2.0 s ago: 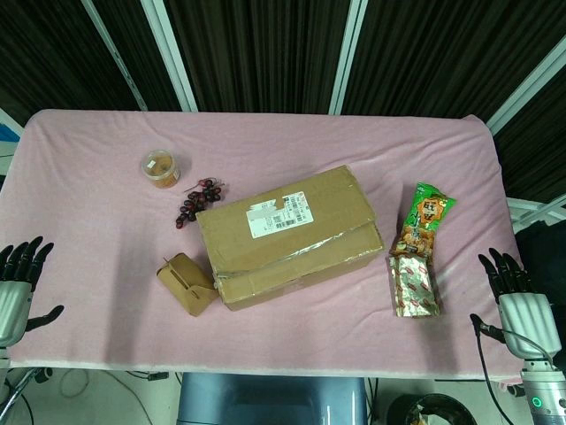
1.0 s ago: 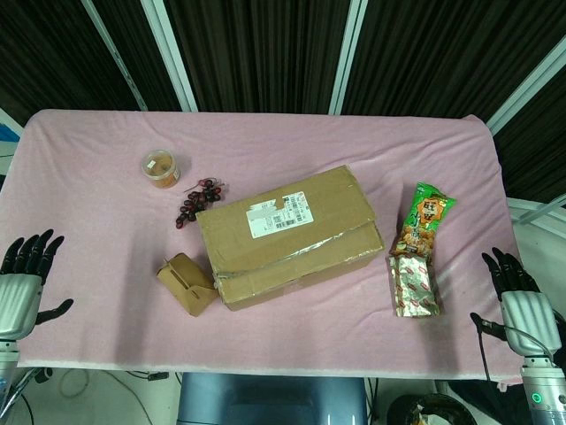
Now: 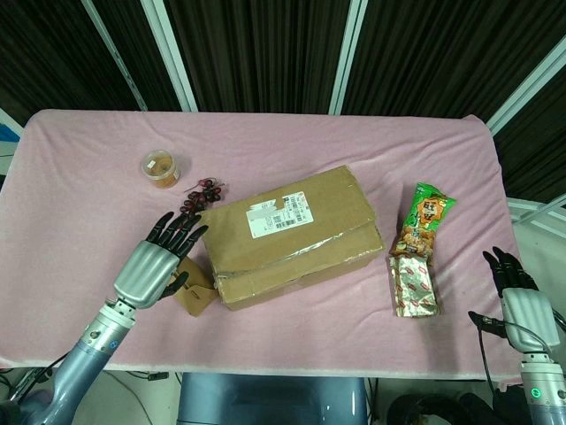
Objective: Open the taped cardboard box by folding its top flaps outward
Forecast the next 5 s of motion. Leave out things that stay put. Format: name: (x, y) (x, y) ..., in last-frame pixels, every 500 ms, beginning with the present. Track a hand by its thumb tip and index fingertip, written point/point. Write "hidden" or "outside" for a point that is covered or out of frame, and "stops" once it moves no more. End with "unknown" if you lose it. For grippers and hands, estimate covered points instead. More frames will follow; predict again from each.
large taped cardboard box: (289, 237) (289, 237) (289, 236) (285, 222) (284, 218) (289, 231) stops
left robot hand: (187, 274)/(207, 228) (211, 277)/(235, 232) (221, 264)/(246, 213) (201, 209)/(220, 157) (157, 175)/(163, 123) (97, 236)/(85, 178) (46, 278)/(23, 223) stops
right robot hand: (470, 313)/(484, 252) (470, 313)/(484, 252) (470, 313)/(485, 253) (469, 315)/(485, 254) (468, 314)/(484, 254) (469, 311)/(483, 251) (447, 266)/(440, 225) (365, 218)/(342, 195) (316, 219)/(294, 197) (288, 217)/(271, 201) (281, 218)/(266, 203)

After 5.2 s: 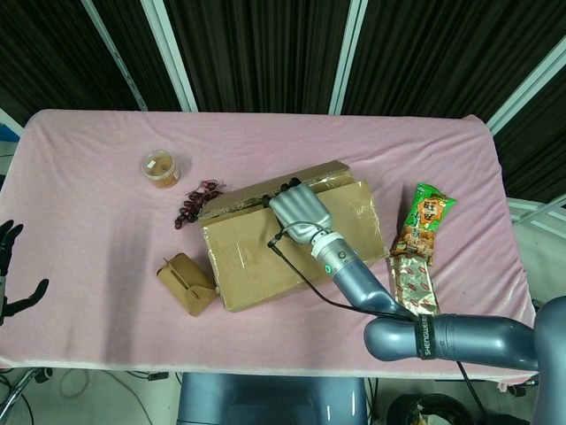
large taped cardboard box: (293, 236) (292, 239) (293, 239) (295, 240) (297, 243) (298, 244) (297, 246) (299, 257) stops
left robot hand: (46, 281)/(22, 226) (48, 281)/(24, 226) (47, 281)/(23, 226) (45, 280)/(22, 226) (47, 282)/(23, 227) (48, 282)/(25, 228) (48, 282)/(25, 228) (48, 282)/(26, 228) (54, 273)/(44, 220) (109, 246)/(126, 205) (201, 231)/(231, 206)
right robot hand: (279, 219)/(264, 204) (283, 225)/(263, 198) (299, 240)/(274, 205) (315, 256)/(282, 208) (333, 269)/(294, 211) (350, 275)/(309, 217) (369, 293)/(325, 233) (393, 303)/(351, 242) (414, 294)/(388, 226) (431, 290)/(423, 223) (442, 286)/(441, 224)

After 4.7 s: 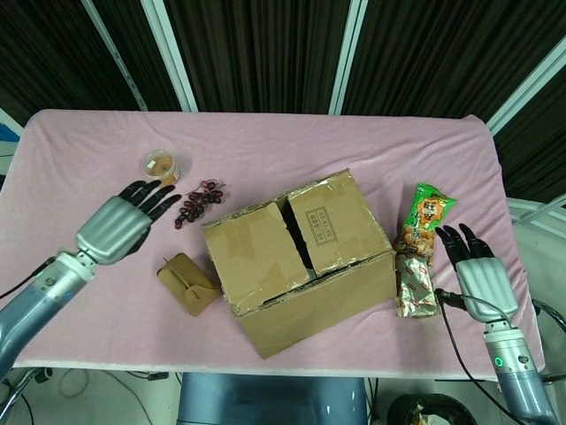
large taped cardboard box: (299, 261) (299, 261) (299, 261) (299, 261) (298, 262) (297, 262) (298, 262) (295, 263) (280, 267) (271, 268) (271, 268)
left robot hand: (149, 229)/(180, 197) (246, 232)/(276, 215) (286, 245)/(308, 233) (296, 248)/(314, 237) (299, 248)/(317, 235) (293, 244)/(316, 228) (269, 244)/(298, 221) (226, 259)/(259, 238) (168, 268)/(203, 243) (113, 271)/(129, 224) (62, 281)/(46, 217)
right robot hand: (439, 291)/(437, 229) (445, 281)/(445, 219) (447, 277)/(450, 216) (444, 278)/(448, 216) (442, 278)/(447, 217) (440, 278)/(446, 216) (439, 279)/(444, 217) (437, 280)/(442, 218) (435, 283)/(439, 221) (429, 283)/(429, 220) (401, 273)/(393, 210)

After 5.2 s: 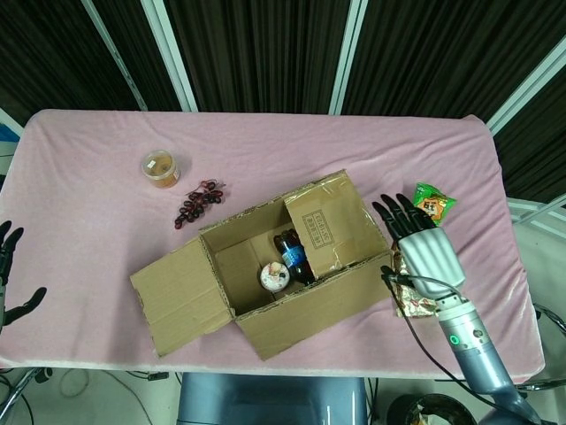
large taped cardboard box: (271, 268) (271, 268) (271, 268) (271, 268) (271, 268) (272, 269) (274, 267) (275, 265) (275, 264) (280, 260) (288, 253)
left robot hand: (44, 290)/(22, 229) (35, 285)/(3, 228) stops
right robot hand: (385, 268)/(373, 204) (309, 271)/(285, 214) (288, 273)/(267, 242) (274, 280)/(256, 257) (279, 282)/(263, 261) (289, 282)/(276, 262) (294, 279)/(282, 253) (298, 274)/(285, 235) (313, 266)/(301, 222) (338, 246)/(329, 201) (369, 222)/(361, 176)

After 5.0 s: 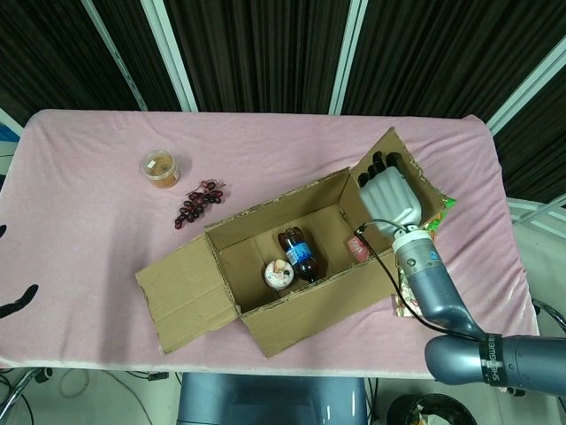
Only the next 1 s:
large taped cardboard box: (288, 253) (279, 263) (279, 263)
right robot hand: (369, 222)/(361, 176) (402, 228)/(405, 186) (409, 250)/(415, 188)

